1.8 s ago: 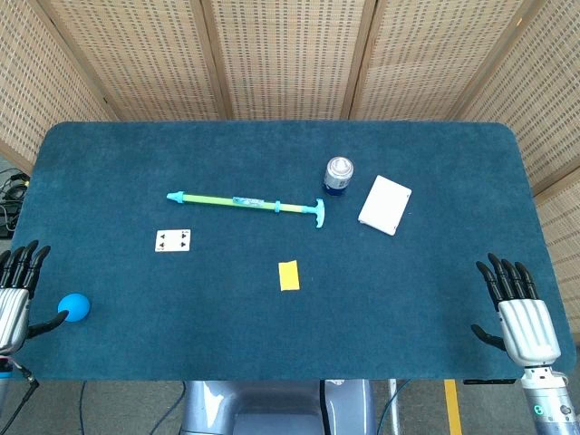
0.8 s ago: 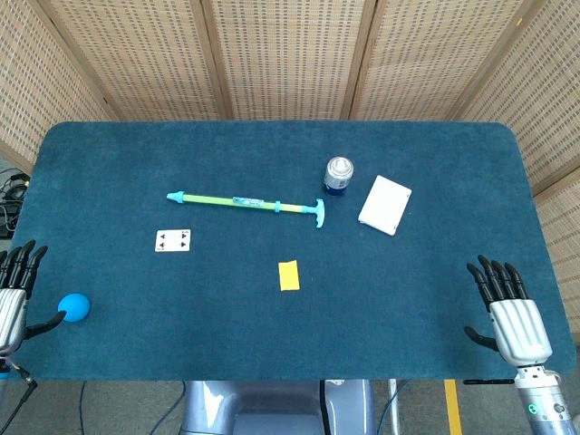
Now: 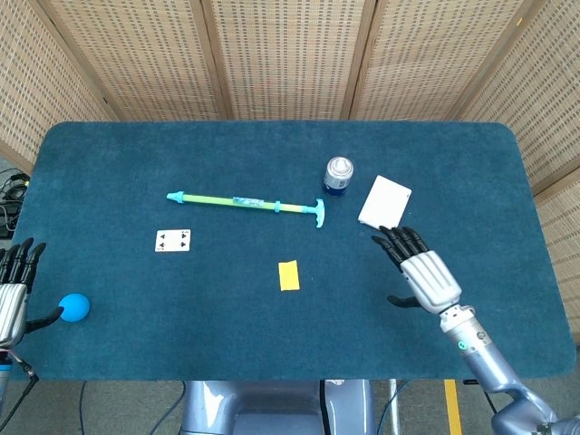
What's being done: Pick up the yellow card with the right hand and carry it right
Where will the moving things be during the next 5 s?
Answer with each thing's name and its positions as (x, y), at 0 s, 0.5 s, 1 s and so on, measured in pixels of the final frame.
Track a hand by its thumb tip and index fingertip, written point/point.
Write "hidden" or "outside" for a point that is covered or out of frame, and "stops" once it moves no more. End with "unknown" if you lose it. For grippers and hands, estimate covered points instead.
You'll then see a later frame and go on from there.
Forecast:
left hand: (63, 307)/(45, 243) (63, 308)/(44, 243) (63, 308)/(45, 243) (66, 309)/(50, 244) (70, 309)/(54, 245) (70, 309)/(54, 245) (72, 311)/(58, 247) stops
right hand: (388, 297)/(372, 237) (327, 316)/(304, 255) (299, 307)/(284, 247) (289, 304)/(276, 246) (281, 302)/(269, 246) (285, 294)/(273, 242) (286, 290)/(277, 237) (290, 276)/(281, 233) (295, 269)/(284, 234) (297, 275)/(286, 236) (289, 289)/(280, 256)

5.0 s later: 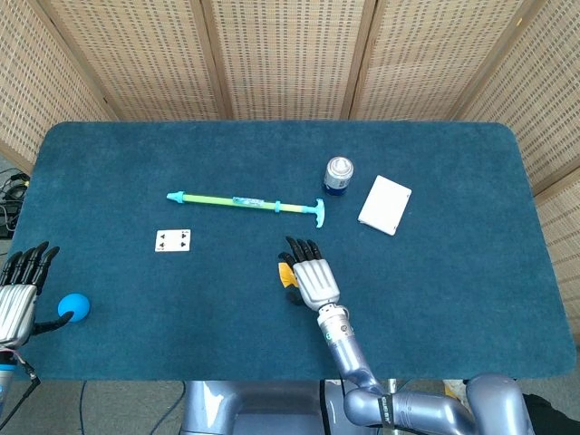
yellow card: (288, 274) (288, 274) (288, 273) (289, 272) (289, 271) (289, 271) (289, 270) (289, 269) (289, 265) (285, 249) (295, 240)
right hand: (289, 289)/(280, 256) (289, 287)/(282, 256) (289, 285)/(285, 257) (291, 282)/(288, 268) (292, 280)/(289, 270) (292, 281)/(291, 274) (293, 281)/(292, 276) (293, 278)/(293, 274) (293, 270)/(293, 264) (291, 255)/(289, 248) (301, 247)/(300, 240)

